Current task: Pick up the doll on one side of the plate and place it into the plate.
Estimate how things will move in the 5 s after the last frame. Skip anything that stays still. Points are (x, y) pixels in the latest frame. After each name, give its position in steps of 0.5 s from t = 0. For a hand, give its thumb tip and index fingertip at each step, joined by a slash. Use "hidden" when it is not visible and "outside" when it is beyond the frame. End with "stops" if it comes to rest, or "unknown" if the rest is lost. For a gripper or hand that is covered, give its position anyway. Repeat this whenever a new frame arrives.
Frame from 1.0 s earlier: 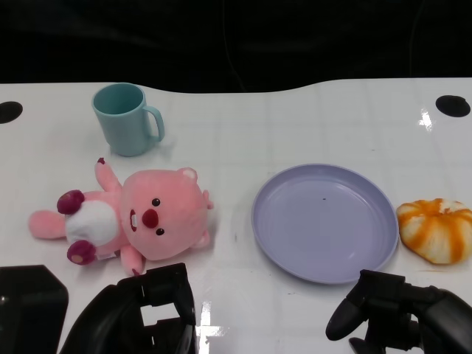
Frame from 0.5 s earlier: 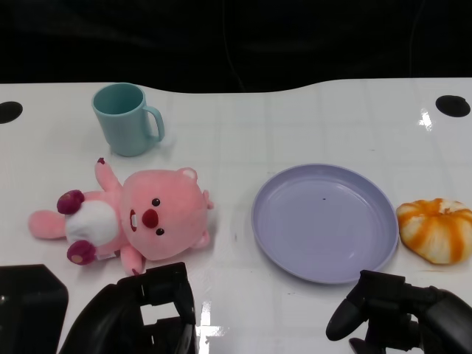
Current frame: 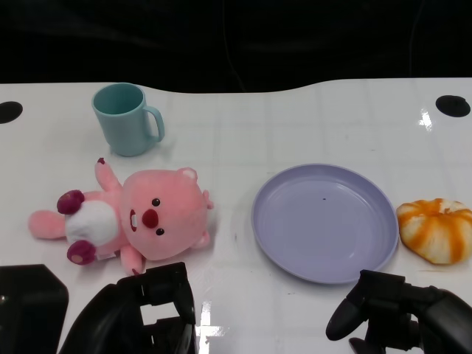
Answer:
pink plush doll: (131, 216) (131, 216) (131, 216) (131, 216) (131, 216) (131, 216) (131, 216) (132, 215) (132, 214) (136, 217) (151, 213)
left black robot hand: (194, 353)/(192, 323) (198, 353)/(197, 301) (175, 318)/(175, 246) (151, 284)/(153, 192) (127, 249)/(131, 137) (120, 247)/(129, 152) (117, 245)/(128, 166) (117, 244)/(126, 176) (117, 244)/(125, 186) (119, 250)/(126, 189) (137, 246)/(144, 187)
right black robot hand: (351, 340)/(330, 336) (352, 339)/(331, 336) (348, 339)/(328, 335) (345, 338)/(325, 334) (341, 337)/(322, 333) (341, 337)/(322, 333) (342, 338)/(322, 334) stops

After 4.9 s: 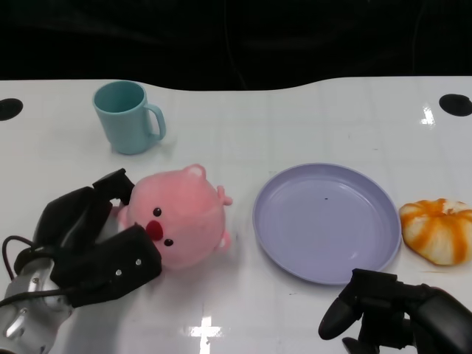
pink plush doll: (143, 219) (181, 188) (249, 173) (295, 176) (326, 204) (322, 214) (319, 215) stops
left black robot hand: (128, 251)/(136, 195) (170, 226)/(175, 155) (234, 210)/(243, 140) (278, 211)/(283, 145) (299, 230)/(301, 154) (299, 219)/(307, 137) (279, 233)/(290, 161) (254, 256)/(267, 197) (228, 278)/(244, 233) (215, 301)/(227, 260) (204, 324)/(211, 285)
right black robot hand: (344, 340)/(323, 336) (342, 341)/(321, 337) (335, 344)/(314, 340) (334, 346)/(312, 343) (333, 346)/(311, 343) (334, 345)/(313, 342) (335, 344)/(315, 340) (337, 342)/(316, 338) (339, 340)/(318, 335) (342, 339)/(321, 335) (345, 339)/(324, 334)

